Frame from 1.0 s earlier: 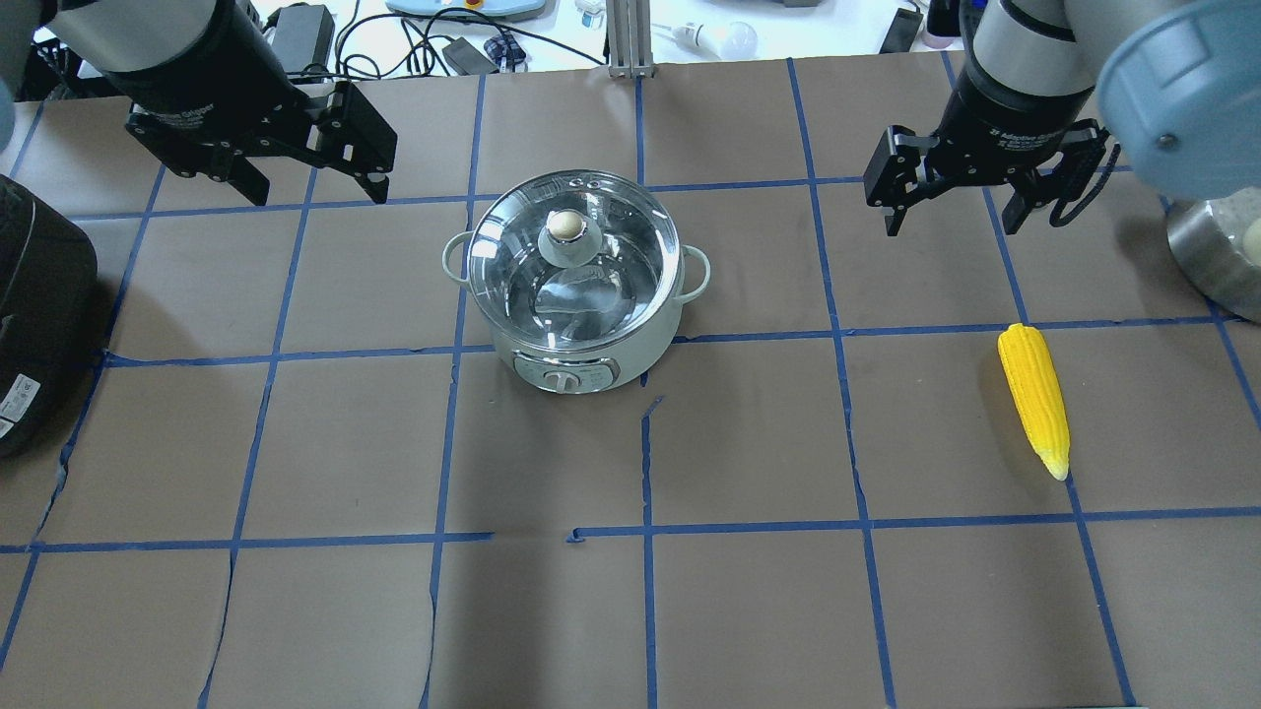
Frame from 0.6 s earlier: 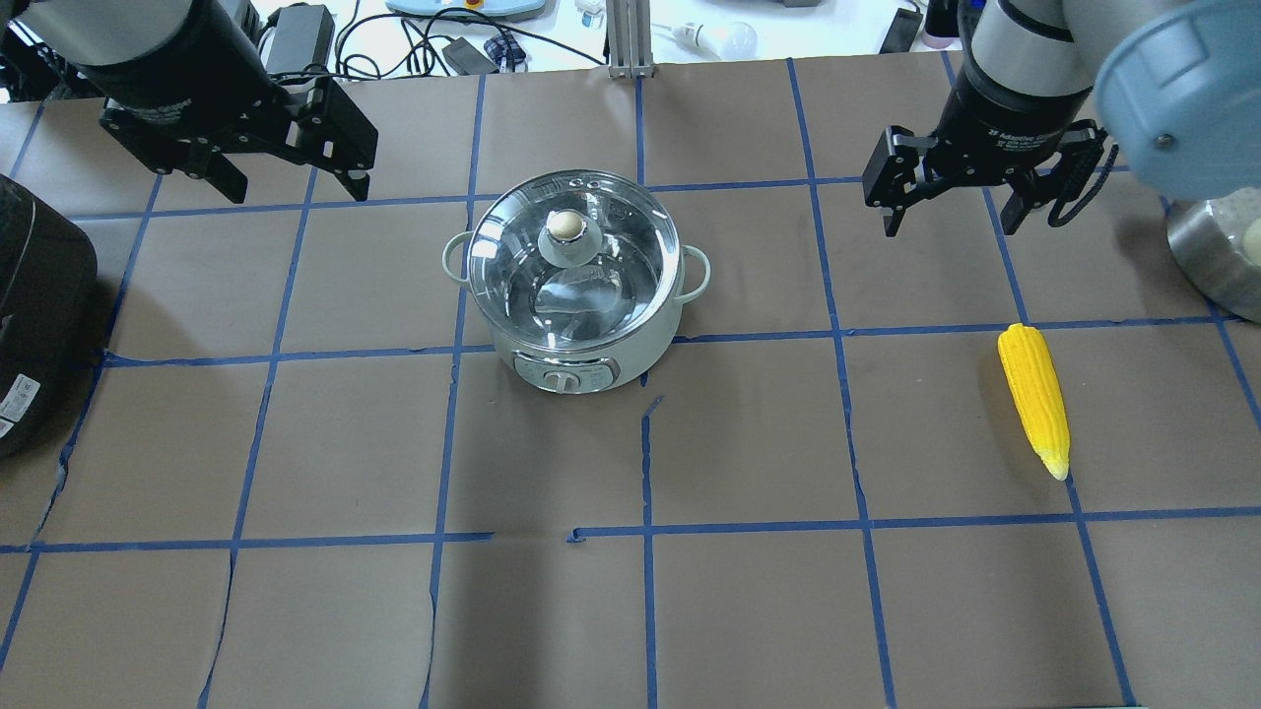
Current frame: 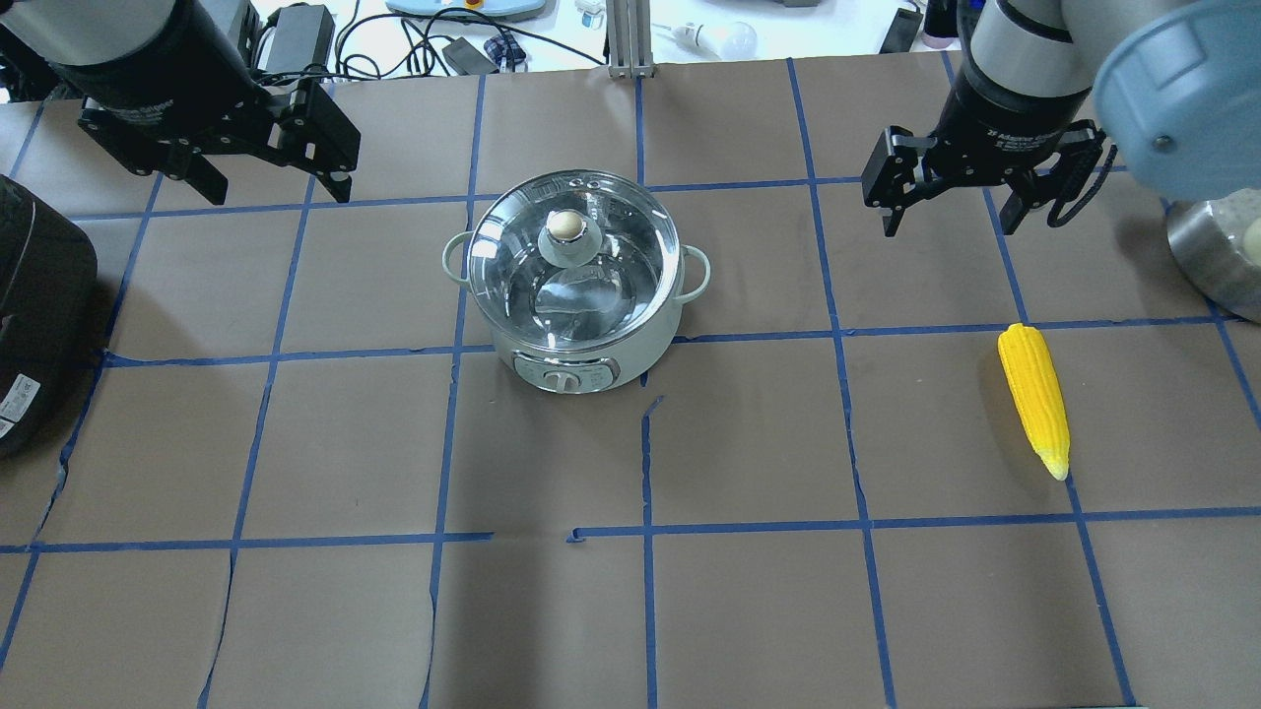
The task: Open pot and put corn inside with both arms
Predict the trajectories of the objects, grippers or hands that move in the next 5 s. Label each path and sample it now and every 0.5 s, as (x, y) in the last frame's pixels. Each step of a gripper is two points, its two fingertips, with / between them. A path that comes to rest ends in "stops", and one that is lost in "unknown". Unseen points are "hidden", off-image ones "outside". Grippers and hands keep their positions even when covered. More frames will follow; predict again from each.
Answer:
robot's left gripper: (231, 198)/(344, 194) (227, 201)/(341, 198) (233, 200)/(345, 197) (238, 206)/(349, 202) (245, 207)/(355, 201) (382, 193)/(474, 172) (492, 206)/(573, 186) (521, 222)/(598, 205) (527, 230)/(600, 216) (540, 238)/(607, 225) (548, 243)/(613, 232)
robot's right gripper: (891, 228)/(998, 227) (891, 230)/(998, 229) (892, 230)/(999, 229) (898, 224)/(1004, 221) (996, 201)/(1101, 199) (1051, 277)/(1143, 278) (1021, 357)/(1101, 358) (1002, 379)/(1078, 380) (995, 383)/(1068, 383) (1000, 367)/(1064, 368) (1017, 359)/(1049, 360)

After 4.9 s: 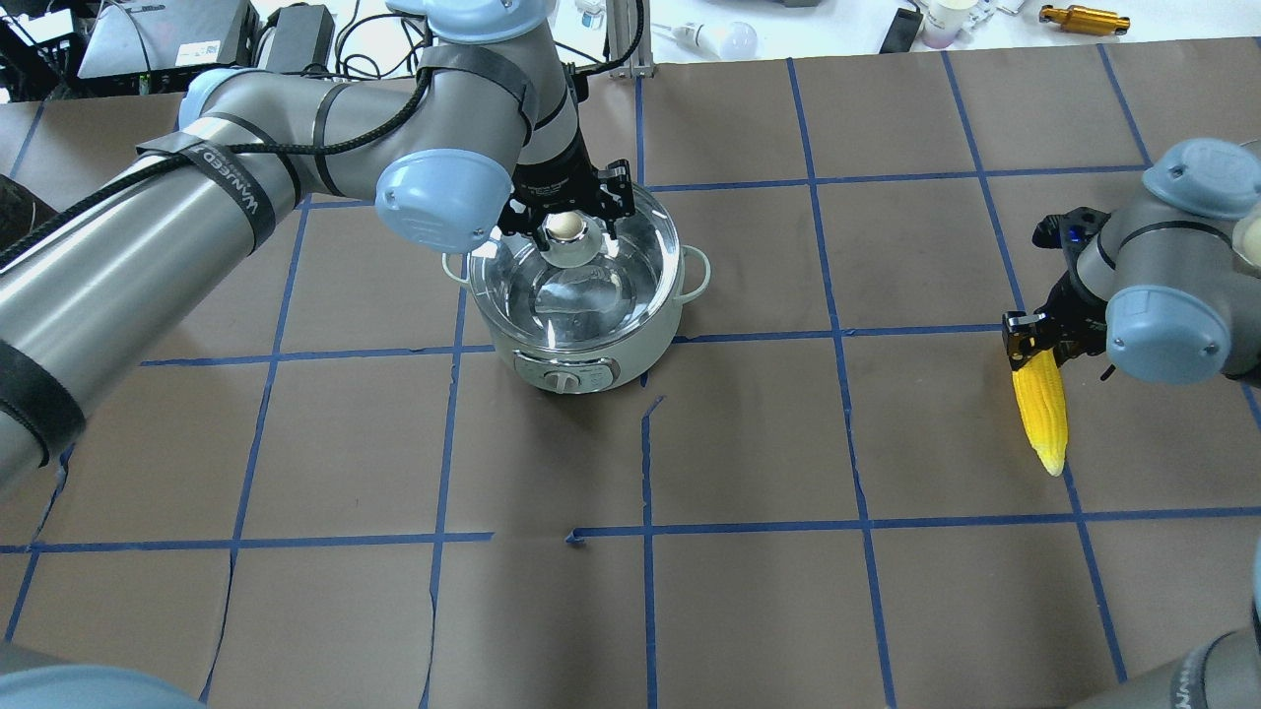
glass pot lid: (573, 258) (575, 256) (532, 236) (426, 225) (331, 262) (236, 298) (247, 330) (261, 344) stops
yellow corn cob: (1038, 398) (1042, 328) (947, 247) (791, 201) (688, 221) (585, 241) (583, 278) stops
robot's left gripper: (547, 243)/(614, 231) (557, 245)/(600, 238) (521, 221)/(564, 214) (391, 206)/(435, 201) (259, 243)/(301, 242) (200, 286)/(238, 287) (222, 319)/(257, 320) (228, 330)/(266, 331) (215, 302)/(285, 295) (274, 212)/(361, 199) (306, 202)/(409, 190)
robot's right gripper: (1015, 362)/(1048, 363) (1024, 297)/(1052, 297) (940, 205)/(970, 205) (762, 154)/(792, 155) (629, 162)/(658, 163) (572, 199)/(600, 201) (554, 201)/(627, 205) (654, 153)/(737, 160) (832, 148)/(926, 155) (872, 197)/(972, 206) (882, 223)/(987, 224)

